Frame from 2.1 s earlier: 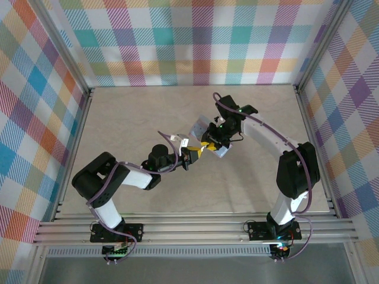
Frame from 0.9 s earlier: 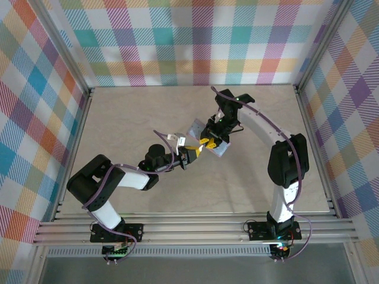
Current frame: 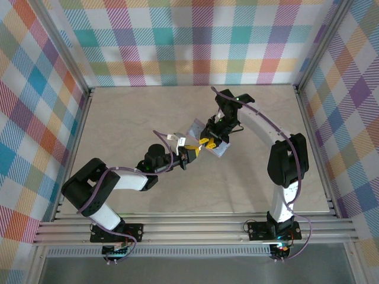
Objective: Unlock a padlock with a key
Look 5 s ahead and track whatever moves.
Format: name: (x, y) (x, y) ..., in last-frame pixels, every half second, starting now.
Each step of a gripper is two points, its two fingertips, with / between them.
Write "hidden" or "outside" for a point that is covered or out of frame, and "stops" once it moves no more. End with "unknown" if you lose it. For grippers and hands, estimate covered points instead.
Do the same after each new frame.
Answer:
small blue padlock: (206, 143) (206, 143) (207, 144) (208, 144) (208, 144) (208, 144) (208, 147) (207, 156) hidden hidden hidden
small silver key: (200, 147) (201, 147) (202, 148) (202, 148) (203, 147) (203, 147) (204, 149) (203, 158) (202, 159) stops
robot's left gripper: (199, 148)/(199, 148) (199, 148)/(199, 148) (199, 148)/(199, 148) (200, 149)/(200, 149) (200, 147)/(200, 147) (201, 147)/(201, 147) (203, 147)/(203, 147) (202, 157)/(202, 157) stops
robot's right gripper: (202, 143)/(206, 146) (202, 143)/(206, 145) (203, 144)/(206, 146) (203, 144)/(207, 146) (204, 144)/(207, 146) (204, 144)/(207, 146) (203, 145)/(207, 148) (203, 154)/(208, 157) (205, 158)/(214, 164) (202, 151)/(210, 158) (200, 150)/(209, 156)

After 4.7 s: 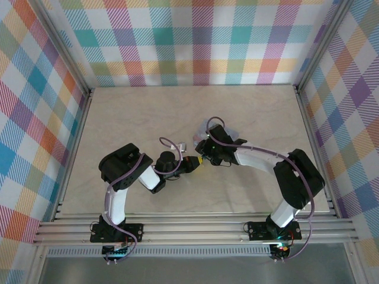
small silver key: (203, 162) (201, 162) (201, 162) (200, 163) (201, 164) (200, 164) (201, 162) (202, 161) (202, 160) (207, 166) (208, 167)
robot's left gripper: (202, 159)/(202, 159) (201, 160)/(201, 160) (200, 161)/(200, 161) (200, 162)/(200, 162) (197, 162)/(200, 162) (195, 163)/(198, 162) (199, 159)/(200, 159) (201, 160)/(202, 159) (202, 158)/(202, 158) (208, 166)/(208, 166) (208, 165)/(208, 165)
robot's right gripper: (200, 148)/(208, 154) (201, 153)/(210, 158) (202, 154)/(205, 156) (202, 155)/(205, 157) (203, 156)/(205, 157) (203, 156)/(205, 157) (202, 155)/(205, 157) (202, 154)/(204, 156) (202, 153)/(204, 156) (207, 160)/(210, 162) (208, 160)/(211, 162)

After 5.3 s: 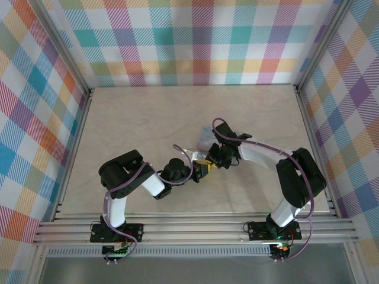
robot's right gripper: (209, 160)/(212, 162) (205, 158)/(208, 160) (205, 158)/(208, 160) (205, 157)/(208, 159) (208, 159)/(211, 161) (212, 162)/(215, 164) (207, 160)/(216, 167) (212, 161)/(220, 168) (210, 157)/(217, 164) (210, 158)/(216, 165) (209, 154)/(214, 161)

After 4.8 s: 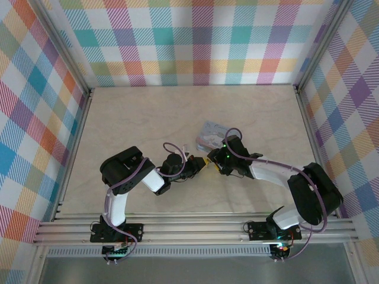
robot's left gripper: (207, 160)/(207, 160) (207, 160)/(207, 160) (208, 159)/(208, 159) (207, 158)/(207, 158) (204, 159)/(206, 157) (194, 158)/(198, 157) (192, 159)/(196, 157) (191, 158)/(194, 157) (190, 158)/(193, 157) (188, 159)/(191, 158) (166, 154)/(173, 151)
robot's right gripper: (210, 156)/(215, 163) (209, 155)/(212, 159) (208, 155)/(213, 162) (209, 155)/(209, 155) (212, 158)/(212, 158) (219, 161)/(220, 161) (222, 159)/(222, 159) (219, 155)/(220, 155) (216, 159)/(216, 159) (212, 152)/(212, 152) (196, 151)/(196, 151)

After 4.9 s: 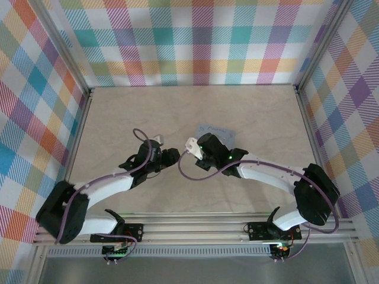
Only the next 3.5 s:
robot's left gripper: (172, 155)/(178, 153) (144, 158)/(155, 156) (144, 162)/(155, 160) (134, 144)/(152, 143) (119, 137)/(143, 138) (119, 140)/(140, 140) stops
robot's right gripper: (199, 151)/(199, 151) (185, 175)/(185, 175) (187, 173)/(195, 175) (196, 154)/(218, 154) (249, 140)/(273, 142) (263, 149)/(284, 153) (256, 135)/(277, 138) (256, 136)/(276, 138)

